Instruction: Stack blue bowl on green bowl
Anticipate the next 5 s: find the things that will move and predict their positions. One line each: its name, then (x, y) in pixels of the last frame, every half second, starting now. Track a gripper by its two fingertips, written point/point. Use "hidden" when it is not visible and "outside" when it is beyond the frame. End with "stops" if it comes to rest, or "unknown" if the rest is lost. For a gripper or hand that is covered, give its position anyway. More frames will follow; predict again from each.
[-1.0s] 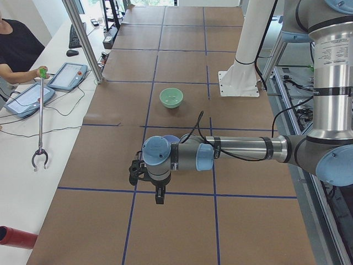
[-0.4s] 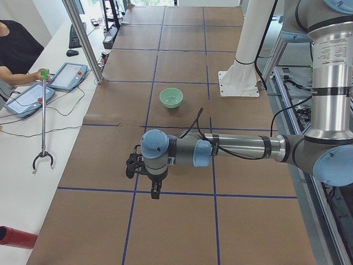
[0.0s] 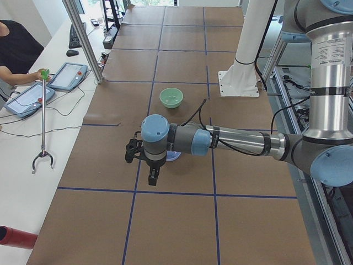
blue bowl: (169, 149) (169, 149) (169, 149) (170, 149) (172, 140) (175, 125) (175, 106) (175, 85) (174, 82) (173, 86) (172, 89)
robot gripper: (152, 185)/(153, 181) (161, 172)/(162, 169) (169, 165)/(169, 161) (172, 167)/(172, 162) (174, 157)/(174, 153) (174, 142)/(174, 139) (176, 120)/(176, 117) (179, 95)/(178, 93) (179, 91)/(177, 89) (178, 95)/(176, 92) (177, 98)/(175, 95)

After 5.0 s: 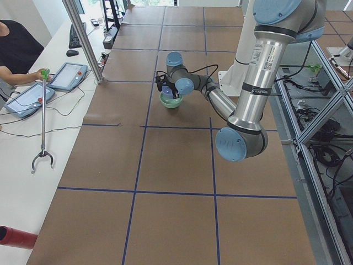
robot gripper: (177, 98)/(175, 96) (178, 100)/(176, 97) (178, 102)/(176, 99) (178, 105)/(175, 100) (164, 112)/(162, 108) (149, 120)/(148, 117) (142, 144)/(141, 141) (146, 190)/(145, 186) (153, 206)/(151, 202) (155, 209)/(154, 205) (156, 209)/(155, 205)

